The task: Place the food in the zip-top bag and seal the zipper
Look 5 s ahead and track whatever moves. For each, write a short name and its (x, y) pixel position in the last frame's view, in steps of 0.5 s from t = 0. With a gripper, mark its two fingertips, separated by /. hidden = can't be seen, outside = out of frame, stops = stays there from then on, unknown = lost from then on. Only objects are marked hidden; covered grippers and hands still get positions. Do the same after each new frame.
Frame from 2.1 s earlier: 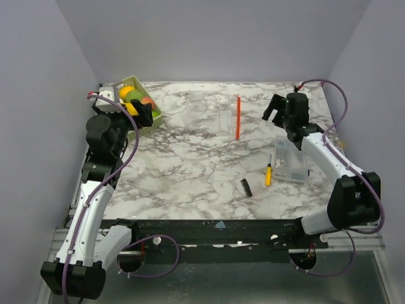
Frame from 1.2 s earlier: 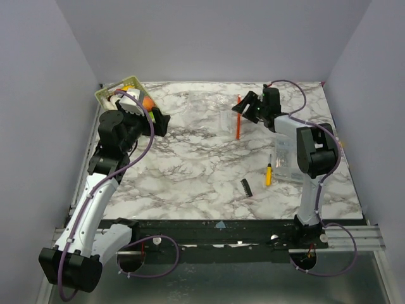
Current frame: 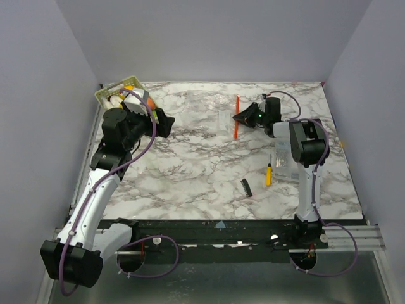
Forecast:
clear zip-top bag with orange zipper: (211, 115) (208, 123) (207, 127) (202, 141) (202, 143) (202, 145) (201, 146) (198, 147) stops
robot's left gripper: (153, 112)/(174, 118) (168, 119)/(186, 122) (199, 121)/(213, 117) (200, 120)/(220, 116) (205, 122)/(220, 120) (204, 124)/(219, 122) (210, 124)/(213, 124) (207, 126)/(207, 126) (207, 127)/(207, 127) (211, 127)/(211, 127) (214, 129)/(214, 129)
robot's right gripper: (234, 118)/(234, 119) (230, 123)/(230, 123) (220, 125)/(220, 125) (216, 133)/(216, 133) (216, 132)/(216, 132) (213, 135)/(213, 135) (212, 137)/(212, 137) (213, 137)/(221, 131) (218, 130)/(227, 128) stops

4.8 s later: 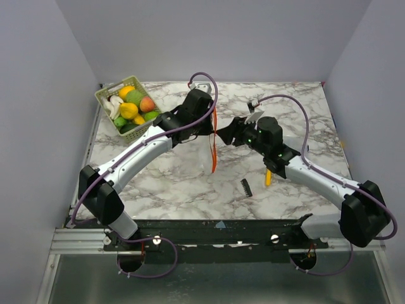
clear zip-top bag with orange zipper: (195, 146) (197, 146) (209, 142) (254, 113) (236, 128) (224, 136) (221, 138) (220, 137) (220, 135) (222, 135) (224, 135)
robot's left gripper: (212, 128)/(212, 128) (215, 130)/(215, 130) (222, 128)/(222, 128) (222, 123)/(235, 124) (168, 139)/(188, 140) (148, 138)/(168, 133) (192, 142)/(204, 137) (200, 144)/(208, 140) (199, 141)/(199, 141) (197, 143)/(203, 141) (191, 138)/(206, 133)
robot's right gripper: (217, 131)/(225, 129) (218, 131)/(223, 131) (233, 131)/(233, 131) (258, 105)/(258, 105) (220, 124)/(220, 124) (210, 136)/(210, 136) (208, 137)/(208, 137) (206, 134)/(206, 134) (222, 123)/(222, 123) (223, 126)/(223, 126) (221, 128)/(221, 128)

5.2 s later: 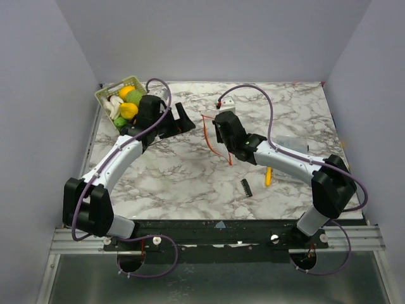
clear zip-top bag with orange zipper: (224, 135) (223, 136) (223, 137) (221, 137) (221, 138) (220, 138) (218, 138) (215, 136) (214, 133) (210, 129) (207, 126)
yellow lemon: (129, 111) (129, 111) (129, 111) (129, 111) (141, 113) (158, 118) (192, 135) (202, 140) (208, 144) (208, 140) (209, 138)
robot's left gripper: (177, 131)/(194, 126) (130, 113)/(147, 103) (116, 108)/(131, 100) (118, 107)/(127, 102) (122, 106)/(124, 105) (135, 110)/(138, 109) (185, 133)/(188, 133) (191, 134)/(194, 134) (198, 140)/(200, 140) (200, 134)/(202, 134) (197, 131)/(200, 131)
robot's right gripper: (220, 128)/(220, 128) (218, 130)/(218, 130) (216, 132)/(216, 132) (216, 133)/(216, 133) (215, 134)/(215, 134) (213, 135)/(213, 135) (209, 137)/(209, 137) (209, 133)/(209, 133) (207, 131)/(207, 131) (202, 125)/(202, 125) (198, 117)/(198, 117)

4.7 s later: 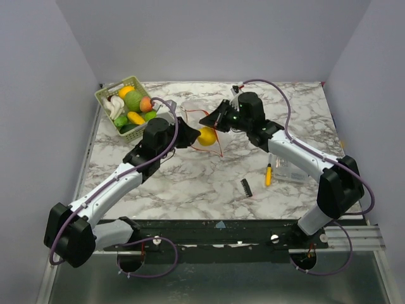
yellow lemon: (206, 136) (211, 139) (217, 141) (219, 143) (219, 144) (221, 144) stops
light green bumpy cucumber: (125, 119) (125, 119) (125, 119) hidden (125, 119) (125, 119) (125, 119) (125, 119) hidden hidden (183, 122)
robot's left gripper: (196, 132)/(199, 131) (198, 133)/(201, 133) (188, 134)/(205, 133) (151, 128)/(170, 123) (124, 122)/(142, 111) (114, 120)/(134, 113) (115, 124)/(131, 122) (118, 124)/(127, 122) (119, 123)/(124, 122) (134, 118)/(140, 116) (168, 123)/(173, 125)
robot's right gripper: (200, 122)/(200, 122) (198, 118)/(198, 118) (202, 120)/(202, 120) (204, 122)/(204, 122) (204, 129)/(204, 129) stops

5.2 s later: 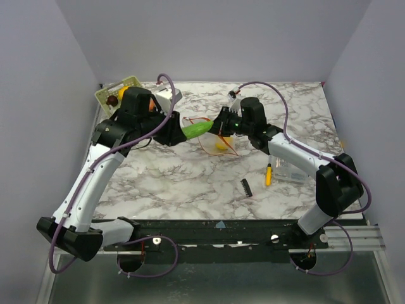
clear zip-top bag with orange zipper: (211, 135) (213, 133) (210, 130) (210, 130) (208, 130) (206, 131) (208, 133) (209, 134) (208, 127) (208, 130) (214, 132)
yellow lemon: (223, 143) (223, 145) (213, 149) (216, 148) (213, 149) (209, 151) (215, 152) (217, 152) (211, 150) (209, 156) (223, 152)
light green bumpy cucumber: (197, 130) (202, 129) (201, 129) (200, 128) (200, 125) (201, 118) (203, 128) (207, 140) (205, 138) (203, 142) (211, 138)
robot's left gripper: (181, 135)/(185, 137) (187, 137)/(192, 140) (186, 141)/(191, 143) (190, 146)/(195, 144) (196, 140)/(201, 136) (203, 128)/(206, 123) (202, 134)/(212, 117) (186, 126)/(198, 117) (163, 123)/(179, 114) (160, 126)/(177, 117) (157, 126)/(173, 116)
robot's right gripper: (205, 129)/(205, 129) (206, 124)/(206, 124) (211, 117)/(211, 117) (211, 120)/(211, 120) (209, 117)/(209, 117) (208, 119)/(208, 119) (206, 122)/(206, 122) (207, 122)/(207, 122) (213, 112)/(213, 112) (214, 124)/(214, 124) (215, 118)/(215, 118)

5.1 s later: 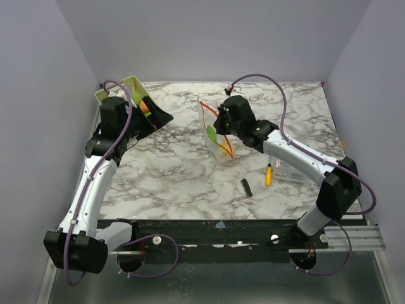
light green bumpy cucumber: (213, 137) (216, 138) (216, 139) (216, 139) (215, 141) (215, 143) stops
white oyster mushroom: hidden hidden (121, 117) (121, 117) (121, 117) (121, 117) (121, 117) (123, 116) (138, 110) (168, 102) (190, 94)
robot's left gripper: (155, 126)/(172, 116) (143, 121)/(161, 110) (121, 118)/(137, 104) (113, 112)/(131, 105) (107, 114)/(128, 111) (115, 113)/(127, 111) (121, 118)/(124, 117) (118, 108)/(121, 107) (129, 104)/(132, 103) (164, 99)/(166, 99) (181, 96)/(183, 96)
robot's right gripper: (215, 124)/(215, 124) (218, 122)/(218, 122) (218, 124)/(218, 124) (217, 124)/(217, 124) (215, 127)/(215, 127) (214, 128)/(214, 128) (214, 128)/(214, 128) (213, 129)/(213, 129) (213, 129)/(213, 129) (209, 128)/(209, 128) (206, 128)/(206, 128)

